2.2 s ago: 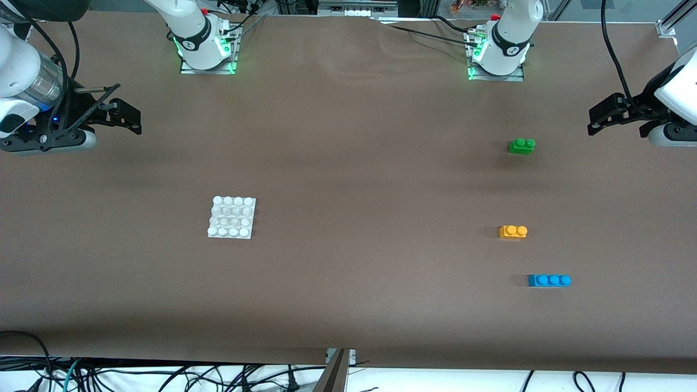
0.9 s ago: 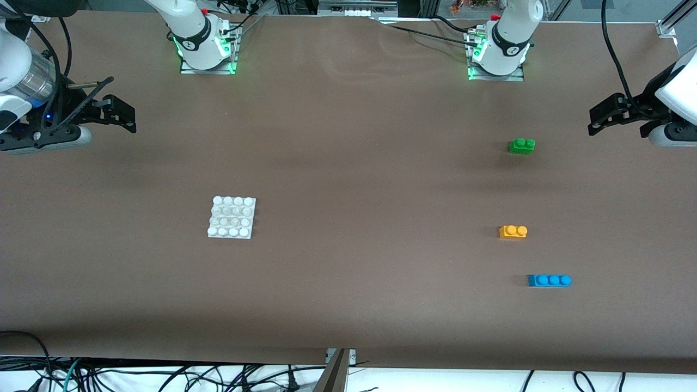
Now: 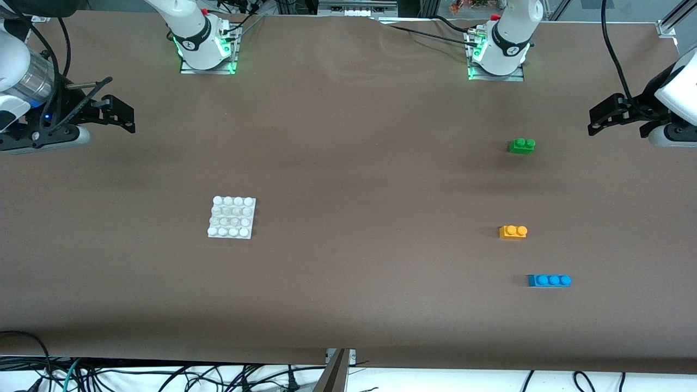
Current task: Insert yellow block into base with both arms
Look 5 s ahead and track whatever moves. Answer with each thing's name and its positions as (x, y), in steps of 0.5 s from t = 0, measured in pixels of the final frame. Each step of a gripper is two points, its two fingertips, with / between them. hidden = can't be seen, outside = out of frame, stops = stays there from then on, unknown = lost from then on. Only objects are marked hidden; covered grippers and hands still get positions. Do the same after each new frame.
robot's left gripper: (591, 131)/(639, 132) (589, 132)/(637, 134) (587, 138)/(633, 139) (587, 120)/(635, 122) (575, 111)/(621, 114) (580, 118)/(626, 121) (566, 127)/(611, 131) (555, 158)/(597, 163) stops
robot's right gripper: (89, 136)/(132, 129) (89, 136)/(132, 129) (89, 136)/(132, 129) (89, 136)/(132, 129) (94, 142)/(136, 136) (108, 158)/(148, 153) (134, 182)/(170, 177) (180, 205)/(211, 204) (198, 213)/(225, 214) (201, 213)/(228, 215) (204, 214)/(230, 216)

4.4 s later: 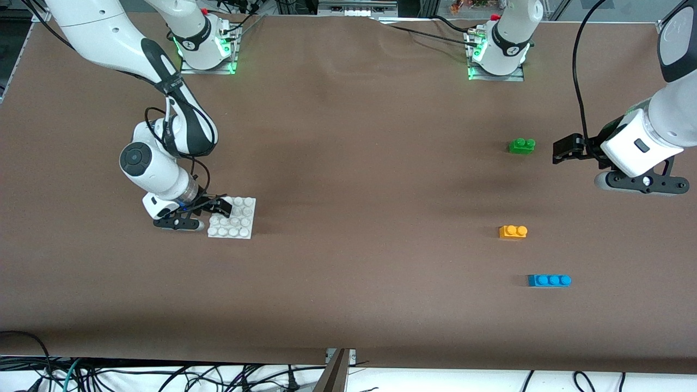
white studded base plate: (232, 217) (232, 217) (232, 217) (232, 217) (232, 217) (238, 218) (260, 212) (281, 207) (315, 203) (353, 199) (375, 196)
robot's right gripper: (200, 213)/(227, 215) (204, 214)/(230, 216) (204, 214)/(230, 216) (206, 215)/(229, 216) (207, 215)/(229, 217) (216, 217)/(238, 218) (231, 215)/(252, 215) (257, 208)/(279, 207) (293, 202)/(314, 201) (333, 198)/(355, 198) (356, 191)/(378, 190)

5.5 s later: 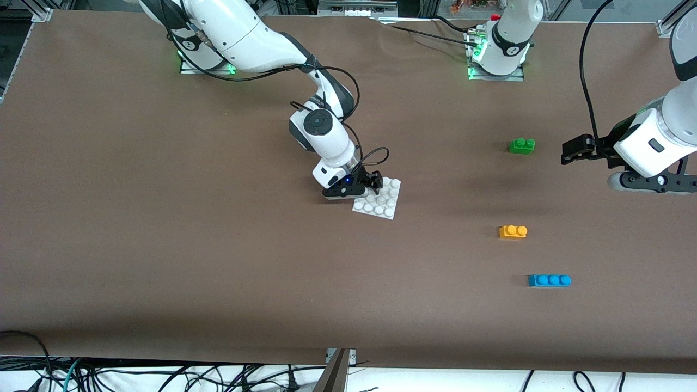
robot's left gripper: (564, 160)/(607, 163) (564, 160)/(607, 163) (556, 168)/(597, 171) (546, 209)/(582, 210) (511, 229)/(543, 233) (500, 233)/(530, 236) (503, 232)/(533, 235) (504, 232)/(531, 234) (506, 233)/(527, 235) (496, 221)/(519, 225) (423, 193)/(446, 196)
robot's right gripper: (355, 193)/(377, 192) (313, 208)/(343, 208) (177, 174)/(215, 173) (137, 127)/(177, 125) (123, 129)/(163, 128) (121, 125)/(162, 125) (122, 124)/(162, 124) (122, 124)/(162, 124) (119, 124)/(160, 123) (117, 124)/(159, 123) (111, 124)/(152, 124)

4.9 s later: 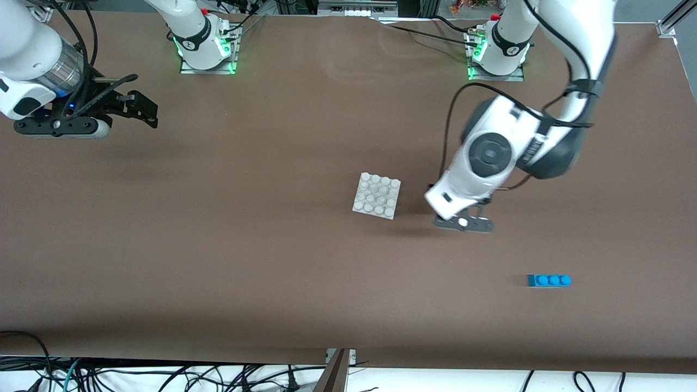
robot's left gripper: (440, 201)/(464, 203) (382, 178)/(404, 182) (374, 185)/(395, 189) (371, 187)/(391, 190) (369, 185)/(389, 189) (370, 185)/(390, 189) (368, 185)/(388, 189) (368, 185)/(388, 189) (364, 183)/(392, 189) (372, 186)/(403, 191) (429, 156)/(469, 159)
robot's right gripper: (113, 124)/(154, 124) (108, 124)/(150, 124) (106, 128)/(148, 128) (107, 133)/(149, 133) stops

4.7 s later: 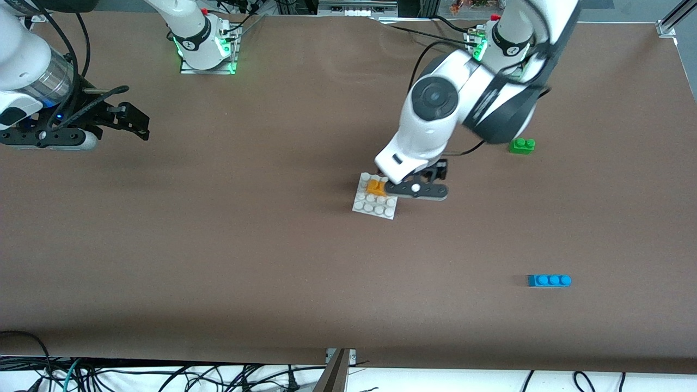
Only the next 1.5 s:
robot's left gripper: (392, 175)/(428, 178) (478, 150)/(522, 149) (572, 116)/(619, 115) (578, 141)/(622, 141)

